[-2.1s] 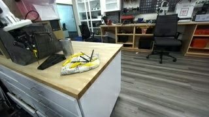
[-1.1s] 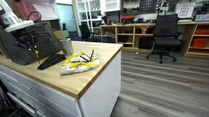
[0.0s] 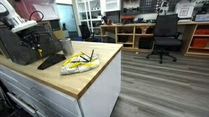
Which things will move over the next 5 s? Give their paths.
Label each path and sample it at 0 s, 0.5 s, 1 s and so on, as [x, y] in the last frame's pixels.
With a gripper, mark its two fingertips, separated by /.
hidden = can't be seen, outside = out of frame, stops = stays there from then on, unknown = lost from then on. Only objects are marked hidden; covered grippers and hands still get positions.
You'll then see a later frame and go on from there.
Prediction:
yellow T-handle hex key: [40, 53] [38, 52] [37, 54] [38, 55] [38, 55] [39, 55] [38, 54] [37, 55] stops
gripper: [40, 50]/[38, 51] [37, 49]/[36, 50] [37, 51]/[35, 52] [37, 52]/[35, 53] [38, 52]/[36, 53] [39, 51]/[37, 52] [39, 51]/[37, 52] [36, 52]/[34, 53] stops

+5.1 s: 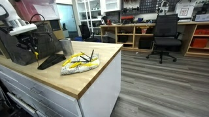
yellow T-handle hex key: [36, 56] [36, 56] [36, 56] [36, 56] [37, 56] [39, 55] [41, 53] [41, 53] [41, 54] [40, 53] [39, 52]
gripper: [36, 52]/[34, 53] [36, 52]/[34, 53] [36, 52]/[34, 53] [36, 52]/[34, 53] [36, 52]/[34, 53] [39, 52]/[37, 53] [41, 50]/[39, 51] [41, 50]/[39, 51] [41, 50]/[39, 51] [40, 50]/[38, 51] [39, 49]/[37, 50]

